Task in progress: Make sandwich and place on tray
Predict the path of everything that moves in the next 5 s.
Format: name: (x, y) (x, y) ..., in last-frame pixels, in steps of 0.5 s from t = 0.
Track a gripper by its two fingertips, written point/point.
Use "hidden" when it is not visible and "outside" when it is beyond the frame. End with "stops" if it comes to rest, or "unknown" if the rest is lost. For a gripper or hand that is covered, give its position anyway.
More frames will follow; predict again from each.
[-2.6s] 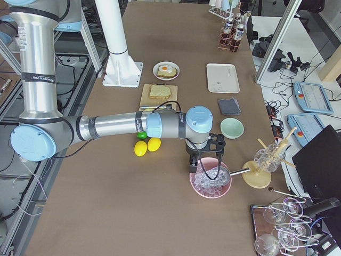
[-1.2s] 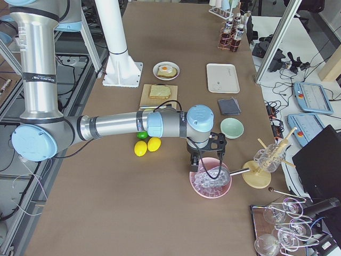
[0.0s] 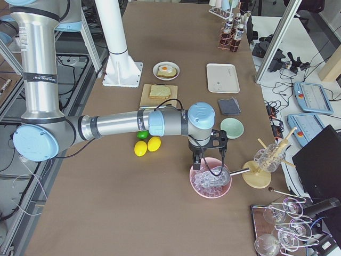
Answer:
robot's left gripper: outside outside outside outside outside outside outside (201, 4)/(199, 7) (200, 20)/(200, 22) (196, 33)/(196, 36) (195, 36)/(196, 39)
robot's right gripper: (197, 147)/(196, 166) (197, 147)/(196, 166) (196, 149)/(195, 168) (197, 150)/(196, 169) (202, 146)/(201, 165) (204, 142)/(204, 160) (205, 135)/(207, 152) (206, 123)/(209, 139) (202, 106)/(204, 121) (189, 91)/(189, 104) (177, 86)/(177, 99)

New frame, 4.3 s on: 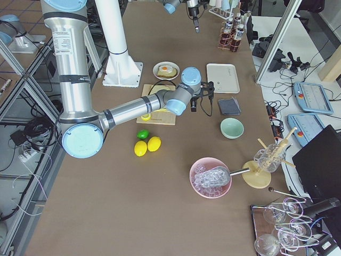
plain bread slice: (160, 92) hidden hidden (160, 92) (160, 92) (160, 92) (160, 92) (160, 92) (162, 83) (167, 73) (167, 72)
robot's left gripper: (197, 30)/(197, 33) (195, 35)/(196, 38) (195, 36)/(196, 39) (195, 37)/(195, 40) stops
robot's right gripper: (195, 94)/(195, 109) (182, 88)/(182, 101) (171, 86)/(171, 98) (166, 88)/(166, 100) (163, 91)/(163, 101) (160, 91)/(160, 101) (159, 94)/(159, 100) (161, 96)/(161, 97) (163, 86)/(163, 86) (167, 74)/(167, 74) (168, 68)/(168, 69)

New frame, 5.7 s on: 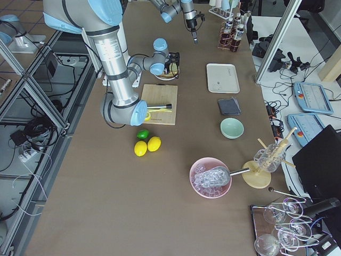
plain bread slice: (166, 70) (166, 70) (166, 70) (166, 70) (166, 70) (166, 70) (166, 70) (166, 70) (170, 67) (185, 67) (206, 68)
round white plate: (166, 71) (166, 71) (166, 71) (166, 71) (166, 71) (166, 71) (166, 71) (166, 71) (170, 68) (184, 69) (204, 71)
bread slice with fried egg: (167, 71) (167, 71) (167, 71) (167, 71) (167, 71) (167, 71) (167, 71) (167, 71) (170, 69) (185, 69) (205, 71)
robot's left gripper: (195, 40)/(196, 44) (195, 40)/(196, 44) (192, 44)/(193, 47) (184, 51)/(184, 54) (173, 60)/(172, 62) (170, 62)/(170, 64) (169, 63)/(169, 64) (169, 64)/(169, 64) (170, 62)/(170, 62) (183, 56)/(183, 56) (203, 60)/(203, 60)
robot's right gripper: (168, 72)/(168, 72) (168, 66)/(168, 72) (174, 59)/(173, 70) (185, 59)/(184, 72) (192, 60)/(190, 73) stops

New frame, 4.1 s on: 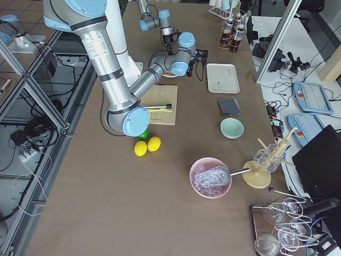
plain bread slice: (171, 66) (191, 67) (211, 68) (226, 70) (227, 71) stops
round white plate: (170, 67) (190, 69) (209, 71) (224, 73) stops
bread slice with fried egg: (171, 68) (191, 70) (210, 72) (225, 73) (226, 74) stops
robot's left gripper: (172, 60)/(172, 61) (189, 55)/(189, 55) (207, 61)/(207, 62) (217, 66)/(217, 67) (217, 68)/(218, 68) (216, 63)/(221, 65) (215, 47)/(221, 49) (207, 32)/(211, 34) (200, 15)/(201, 19) outside outside
robot's right gripper: (193, 63)/(191, 75) (192, 62)/(190, 75) (193, 62)/(190, 75) (193, 63)/(191, 75) (193, 63)/(191, 75) (194, 63)/(192, 76) (196, 64)/(194, 76) (203, 74)/(200, 86) (204, 104)/(205, 115) (200, 133)/(203, 147) (192, 155)/(193, 173)

